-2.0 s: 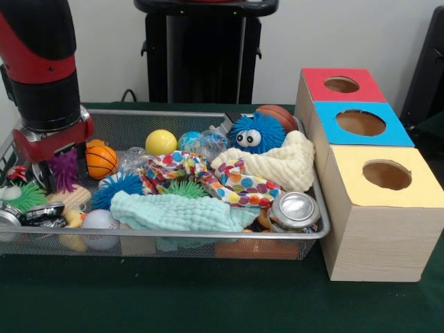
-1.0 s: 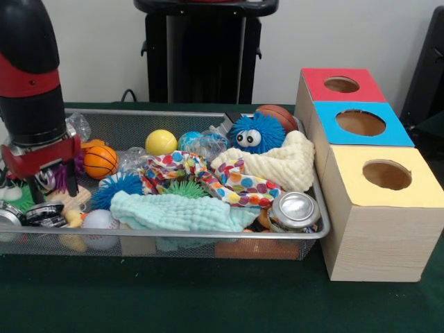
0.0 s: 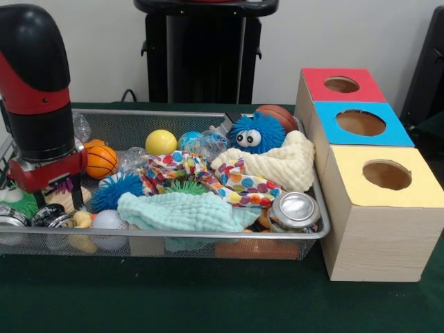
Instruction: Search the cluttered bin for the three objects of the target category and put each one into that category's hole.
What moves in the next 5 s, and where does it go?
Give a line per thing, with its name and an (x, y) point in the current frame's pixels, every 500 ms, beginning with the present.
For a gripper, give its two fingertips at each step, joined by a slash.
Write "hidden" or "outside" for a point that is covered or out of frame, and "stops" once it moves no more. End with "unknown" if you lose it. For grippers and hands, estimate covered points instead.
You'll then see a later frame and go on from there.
gripper: (73, 213)/(51, 225) (73, 213)/(51, 225) (72, 211)/(50, 223) (67, 203)/(45, 215) (63, 193)/(41, 205) (67, 191)/(43, 202) (84, 191)/(60, 203) (95, 196)/(73, 208) (108, 202)/(88, 216) (112, 210)/(92, 223) (104, 214)/(84, 228)

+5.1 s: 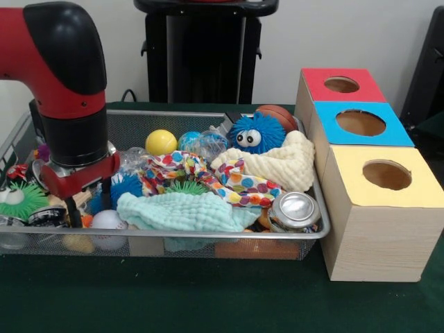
yellow toy duck: (78, 233) (73, 233) (66, 234) (64, 233) (67, 230) (74, 224) (93, 191) (123, 153) (185, 123) (253, 112) (291, 100)
gripper: (101, 218)/(80, 231) (88, 228)/(66, 241) (82, 233)/(60, 246) (75, 236)/(57, 247) (64, 243)/(64, 243) (77, 228)/(77, 228) (98, 183)/(98, 183) (126, 146)/(126, 146) (204, 120)/(204, 120) (277, 111)/(277, 111) (300, 99)/(300, 99)

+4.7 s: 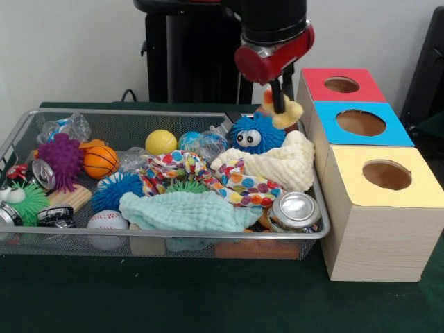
yellow toy duck: (282, 109) (297, 94) (316, 77) (346, 69) (358, 78) (345, 86) (338, 87) (338, 87) (340, 86) (343, 81) (345, 74)
gripper: (284, 110)/(284, 110) (303, 94)/(303, 94) (313, 76)/(313, 76) (348, 65)/(348, 65) (363, 80)/(363, 80) (341, 89)/(341, 89) (335, 89)/(335, 89) (337, 88)/(337, 88) (337, 88)/(337, 88) (341, 81)/(341, 81) (344, 71)/(344, 71)

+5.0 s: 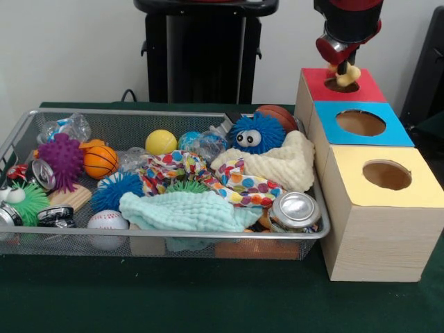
yellow toy duck: (345, 74) (341, 84) hidden hidden hidden hidden hidden hidden hidden hidden hidden
gripper: (344, 71)/(344, 71) (338, 83)/(338, 83) (335, 101)/(335, 101) (336, 107)/(335, 108) (344, 101)/(332, 109) (344, 101)/(332, 108) (337, 101)/(337, 101) (335, 89)/(335, 89) (334, 87)/(334, 87) (331, 85)/(331, 85) (324, 84)/(324, 84)

